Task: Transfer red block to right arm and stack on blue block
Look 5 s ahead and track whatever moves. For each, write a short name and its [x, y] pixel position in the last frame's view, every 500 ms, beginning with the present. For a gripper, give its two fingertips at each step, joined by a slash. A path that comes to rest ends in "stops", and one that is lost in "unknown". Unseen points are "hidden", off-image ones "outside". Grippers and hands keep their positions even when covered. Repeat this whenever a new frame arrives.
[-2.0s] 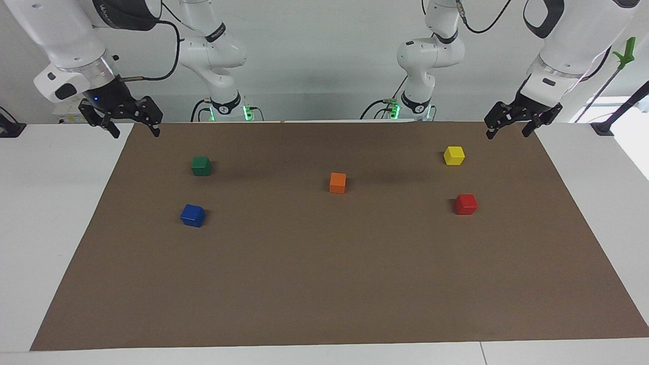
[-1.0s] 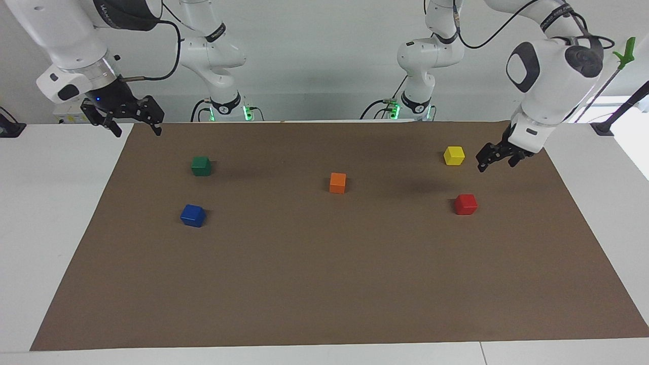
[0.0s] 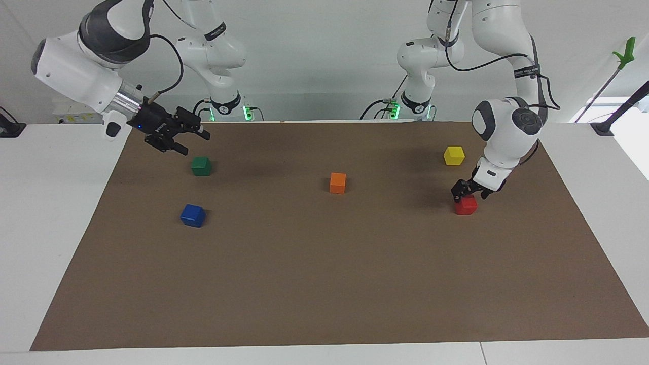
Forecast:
red block: [465, 205] [466, 205] [461, 179] [402, 120] [344, 84] [336, 85] [338, 88] stops
robot's left gripper: [457, 201]/[482, 197] [457, 204]/[476, 201] [462, 182]/[473, 174] [391, 118]/[397, 107] [343, 81]/[345, 69] [336, 85]/[337, 73] [338, 89]/[339, 77] [346, 94]/[344, 80] stops
robot's right gripper: [187, 151]/[208, 138] [226, 155]/[231, 136] [256, 136]/[245, 115] [295, 124]/[274, 106] [318, 114]/[292, 100] [332, 111]/[306, 101] [348, 97]/[321, 88] [350, 93]/[323, 82] [353, 89]/[330, 79] [353, 90]/[339, 83] [353, 90]/[339, 82]

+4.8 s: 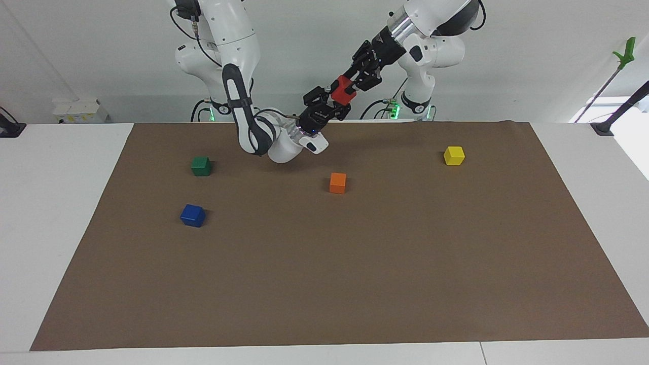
red block: [343, 90] [340, 91] [337, 93] [327, 103] [311, 101] [291, 96] [273, 99] [232, 130] [205, 158] [195, 186] [190, 200]
robot's left gripper: [347, 92]/[345, 79] [346, 92]/[344, 78] [358, 90]/[353, 69] [435, 122]/[432, 107] [469, 137]/[484, 123] [498, 139]/[520, 126] [503, 143]/[525, 130] [500, 146]/[524, 134] [490, 144]/[517, 132] [495, 134]/[521, 122] [491, 139]/[518, 127]
robot's right gripper: [353, 90]/[339, 82] [352, 90]/[338, 82] [347, 93]/[333, 86] [338, 104]/[324, 96] [322, 104]/[312, 93] [296, 96]/[293, 83] [275, 104]/[282, 92] [227, 134]/[244, 128] [195, 157]/[214, 156] [188, 188]/[207, 188] [182, 202]/[200, 202]

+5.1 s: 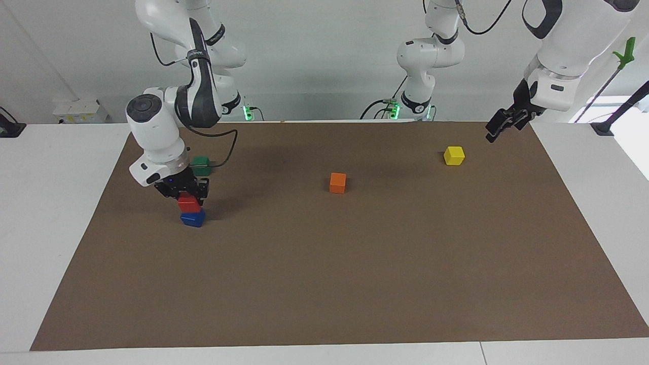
robot's right gripper: [182, 203]/[200, 204] [180, 211]/[197, 212] [181, 213]/[198, 215] [181, 212]/[197, 214] [178, 210]/[194, 212] [182, 210]/[197, 213] [182, 211]/[197, 214] [175, 208]/[202, 213] [166, 207]/[195, 210] [144, 181]/[177, 182] [131, 142]/[168, 141]

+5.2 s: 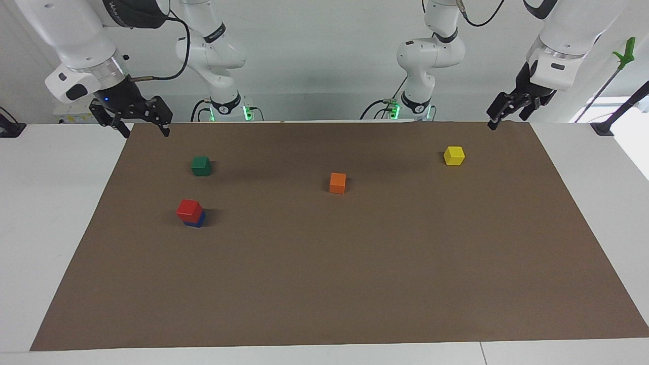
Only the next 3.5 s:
robot's left gripper: [493, 127]/[522, 118] [479, 140]/[510, 136] [481, 137]/[513, 134] [479, 134]/[513, 132] [480, 128]/[513, 126] [475, 135]/[509, 133] [471, 142]/[504, 141] [468, 148]/[501, 146]

